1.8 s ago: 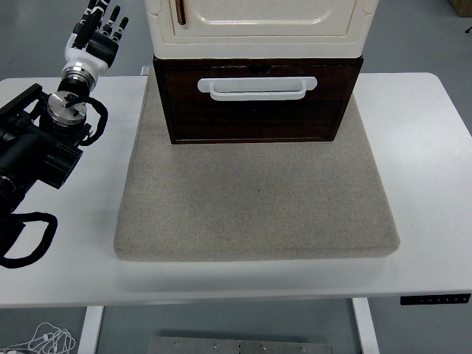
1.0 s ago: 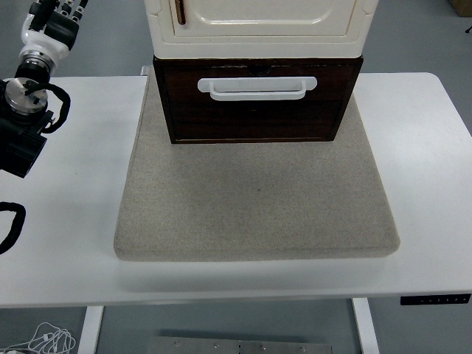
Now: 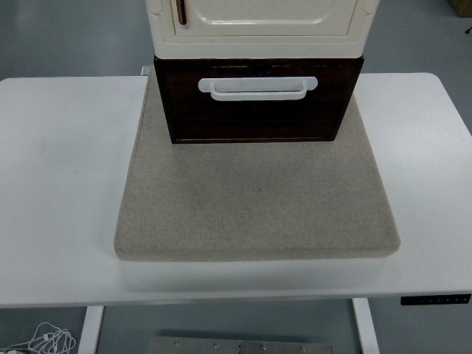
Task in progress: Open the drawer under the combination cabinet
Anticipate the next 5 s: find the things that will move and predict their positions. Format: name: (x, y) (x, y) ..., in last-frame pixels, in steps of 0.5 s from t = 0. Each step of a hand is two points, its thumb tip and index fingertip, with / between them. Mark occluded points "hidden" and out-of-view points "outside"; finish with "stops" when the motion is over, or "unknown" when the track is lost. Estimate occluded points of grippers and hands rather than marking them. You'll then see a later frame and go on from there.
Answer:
black and white robot hand: outside outside (393, 56)/(420, 0) (339, 99)/(375, 45) (288, 136)/(331, 83) (264, 133)/(299, 83) (256, 129)/(286, 81) (251, 132)/(280, 85) (247, 136)/(276, 89) (246, 141)/(277, 95) (249, 146)/(283, 102)

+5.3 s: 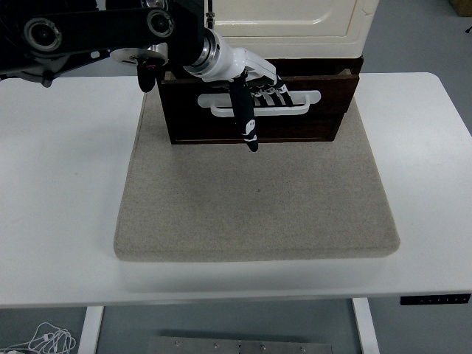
black and white robot hand: (254, 150)/(291, 106) (256, 156)/(297, 114) (257, 164)/(303, 123) (261, 167)/(313, 128) (296, 144)/(359, 97) (365, 78)/(448, 4) outside outside outside outside (94, 21)/(87, 1)

